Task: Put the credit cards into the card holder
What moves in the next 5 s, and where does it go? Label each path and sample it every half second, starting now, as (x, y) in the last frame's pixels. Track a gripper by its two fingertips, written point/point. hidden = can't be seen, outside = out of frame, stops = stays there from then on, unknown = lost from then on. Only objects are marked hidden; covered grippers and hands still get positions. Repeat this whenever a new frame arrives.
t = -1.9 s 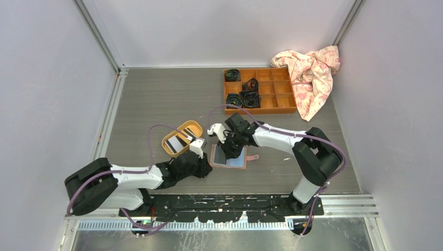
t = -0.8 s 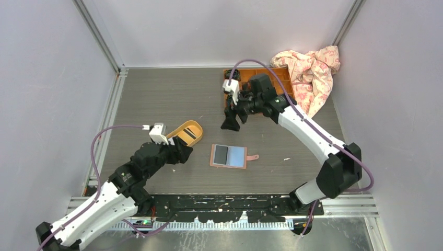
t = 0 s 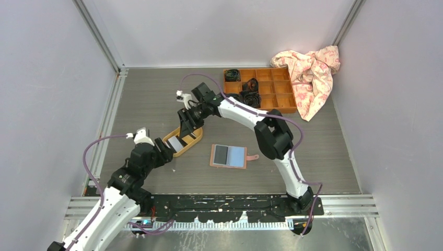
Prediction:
yellow oval tray: (182, 140) (182, 140) (181, 141) (180, 141) (181, 143) (182, 144) (183, 146) (184, 147) (186, 147) (188, 147) (190, 148)
silver credit card: (176, 144) (175, 144) (174, 144) (173, 144) (174, 146) (174, 147) (175, 149) (176, 150) (178, 150) (179, 151) (182, 153)
robot's left gripper: (162, 154)/(172, 150) (162, 157)/(169, 154) (165, 155)/(169, 153) (166, 155)/(170, 153) (160, 153)/(169, 150) (159, 150)/(163, 148) (163, 151)/(164, 150) (164, 155)/(165, 155) (168, 154)/(169, 154) (169, 155)/(170, 154) (172, 155)/(173, 154)
robot's right gripper: (180, 138)/(186, 134) (178, 141)/(184, 139) (175, 144)/(180, 143) (173, 145)/(177, 145) (174, 144)/(178, 144) (176, 142)/(180, 142) (176, 142)/(181, 142) (179, 149)/(185, 147) (177, 149)/(182, 149) (175, 145)/(179, 145) (177, 148)/(182, 148)

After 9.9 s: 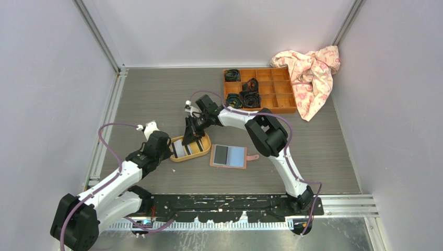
silver credit card: (180, 148) (180, 148) (180, 148) (180, 148) (180, 148) (180, 148) (181, 148) (183, 149) (185, 149) (187, 147) (189, 143)
robot's left gripper: (168, 149)/(169, 149) (168, 149)/(169, 149) (168, 149)/(169, 149) (168, 149)/(169, 149) (167, 148)/(168, 148) (167, 148)/(168, 148) (168, 150)/(169, 150) (173, 150)/(174, 150) (174, 149)/(175, 149) (174, 149)/(175, 149) (173, 144)/(178, 141)
robot's right gripper: (183, 145)/(184, 145) (183, 145)/(184, 145) (183, 146)/(183, 146) (186, 144)/(186, 144) (190, 140)/(190, 140) (185, 145)/(190, 145) (179, 148)/(184, 148) (178, 145)/(182, 146) (178, 149)/(184, 149) (183, 151)/(184, 151) (186, 144)/(188, 145)

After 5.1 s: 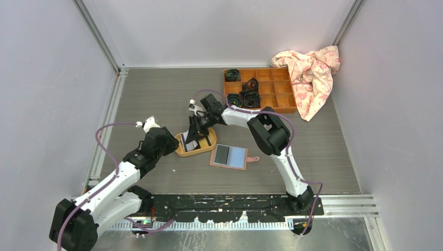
silver credit card: (189, 141) (188, 142) (191, 142) (196, 140) (199, 133) (201, 133) (202, 133) (202, 133) (205, 143) (212, 161) (216, 166)
robot's left gripper: (172, 144)/(178, 141) (172, 144)/(177, 142) (173, 144)/(179, 141) (174, 144)/(181, 141) (179, 145)/(188, 142) (186, 142)/(193, 142) (195, 138)/(198, 140) (202, 140)/(203, 141) (202, 142)/(202, 142) (209, 166)/(209, 166) (216, 170)/(216, 171)
robot's right gripper: (186, 143)/(188, 144) (187, 143)/(189, 143) (189, 140)/(191, 141) (195, 139)/(195, 139) (199, 132)/(199, 132) (200, 134)/(200, 134) (202, 132)/(202, 132) (200, 133)/(200, 133) (209, 135)/(210, 126) (242, 152)/(244, 132) (246, 172)/(241, 153)

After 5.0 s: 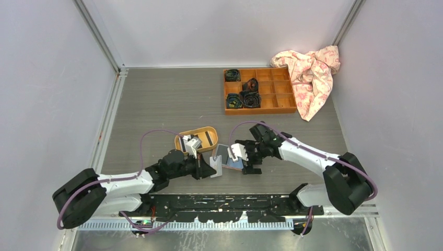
yellow oval tray: (196, 140) (196, 140) (196, 140) (196, 140) (196, 140) (196, 140) (196, 140) (197, 140) (195, 139) (190, 136) (185, 134)
silver credit card: (216, 166) (220, 161) (222, 159) (224, 159) (224, 158) (226, 154) (225, 151) (213, 154) (205, 157) (213, 155) (221, 154)
robot's left gripper: (216, 170)/(216, 171) (219, 164)/(220, 165) (224, 165)/(225, 165) (224, 164)/(224, 165) (224, 163)/(225, 163) (226, 158)/(227, 158) (229, 155)/(230, 155) (217, 156)/(218, 156) (195, 165)/(196, 165) (199, 167)/(200, 167) (215, 161)/(215, 161)
robot's right gripper: (246, 172)/(241, 153) (249, 172)/(242, 153) (257, 167)/(251, 156) (258, 160)/(257, 159) (262, 149)/(259, 139) (248, 143)/(253, 127) (240, 146)/(246, 138) (232, 143)/(235, 139) (217, 148)/(219, 147) (199, 132)/(201, 130) (237, 134)/(241, 123)

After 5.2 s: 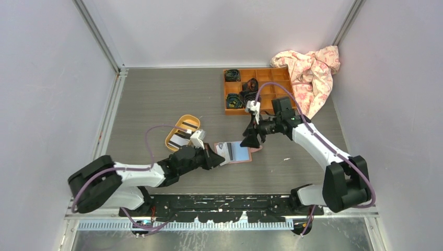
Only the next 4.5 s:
silver credit card: (224, 153) (234, 152) (236, 151) (238, 161) (238, 162) (238, 163) (231, 158) (229, 153) (232, 151) (234, 151)
robot's left gripper: (224, 158)/(224, 158) (233, 157)/(233, 157) (236, 155)/(236, 156) (223, 149)/(226, 158) (230, 158)/(232, 163) (235, 160)/(235, 160) (227, 157)/(227, 158) (224, 150)/(225, 150) stops
robot's right gripper: (240, 144)/(243, 135) (239, 148)/(240, 140) (237, 148)/(237, 148) (239, 156)/(239, 156) (238, 158)/(238, 158) (238, 159)/(238, 158) (248, 154)/(250, 140) (246, 158)/(246, 144) (248, 163)/(245, 152) (249, 160)/(247, 153)

